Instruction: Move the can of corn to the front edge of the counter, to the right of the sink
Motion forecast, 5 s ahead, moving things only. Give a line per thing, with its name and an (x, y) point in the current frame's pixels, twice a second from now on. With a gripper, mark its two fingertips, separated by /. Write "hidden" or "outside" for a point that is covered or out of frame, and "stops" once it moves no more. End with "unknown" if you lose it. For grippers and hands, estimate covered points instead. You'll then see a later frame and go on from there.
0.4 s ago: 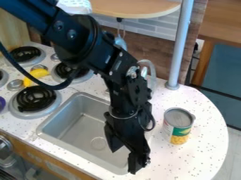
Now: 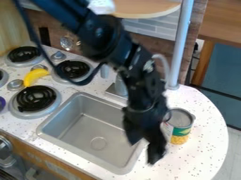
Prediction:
can of corn: (178, 126) (178, 126) (178, 126) (178, 126) (178, 126) (176, 128) (172, 134) (169, 144) (167, 151) (165, 157) (162, 162)
black robot gripper: (151, 163)/(132, 145) (167, 145)/(148, 129) (182, 127)/(163, 114) (196, 113)/(176, 102) (199, 116)/(179, 105) (197, 123)/(178, 111) (192, 130)/(173, 117) (191, 140)/(171, 127) (189, 148)/(170, 133) (186, 155)/(168, 139) (185, 159)/(168, 142)

